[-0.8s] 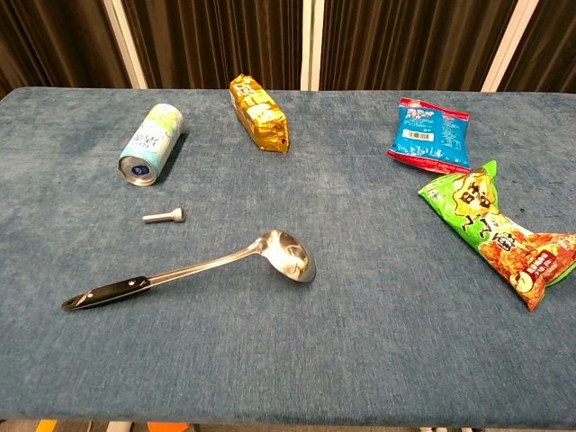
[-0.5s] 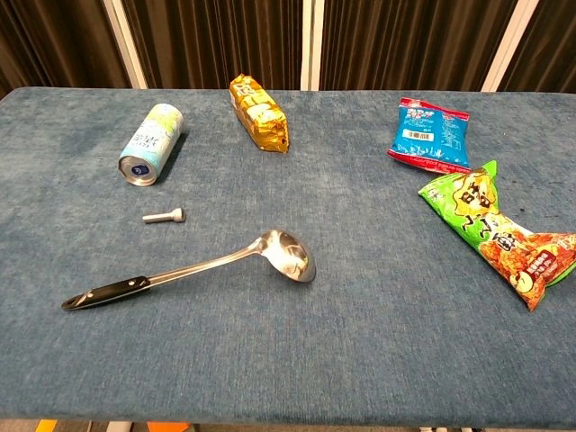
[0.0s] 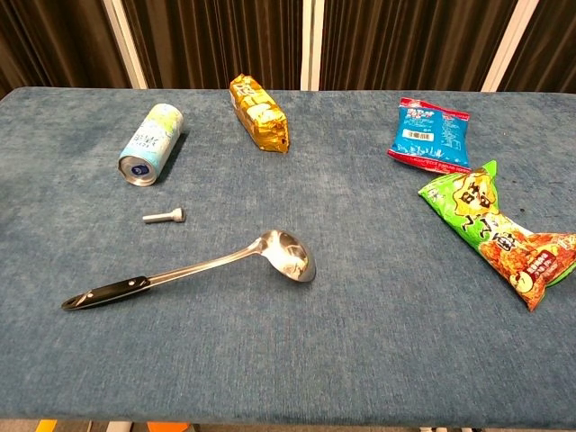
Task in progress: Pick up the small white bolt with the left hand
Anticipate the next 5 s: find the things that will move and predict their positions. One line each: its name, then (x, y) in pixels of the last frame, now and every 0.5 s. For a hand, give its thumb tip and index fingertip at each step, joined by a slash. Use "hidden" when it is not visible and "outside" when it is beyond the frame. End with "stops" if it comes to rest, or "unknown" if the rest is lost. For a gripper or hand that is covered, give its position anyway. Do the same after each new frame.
small white bolt: (166, 216) (166, 216) (166, 216) (166, 216) (165, 216) (159, 216) (140, 211) (141, 210) (155, 205) stops
left robot hand: outside (68, 206)/(86, 162) (112, 215)/(115, 184) (148, 224)/(141, 203) (154, 228)/(149, 214) (147, 223)/(142, 213) (126, 209)/(121, 201) (130, 207)/(127, 197) (144, 202)/(141, 192) (149, 202)/(146, 188) (152, 203)/(150, 185)

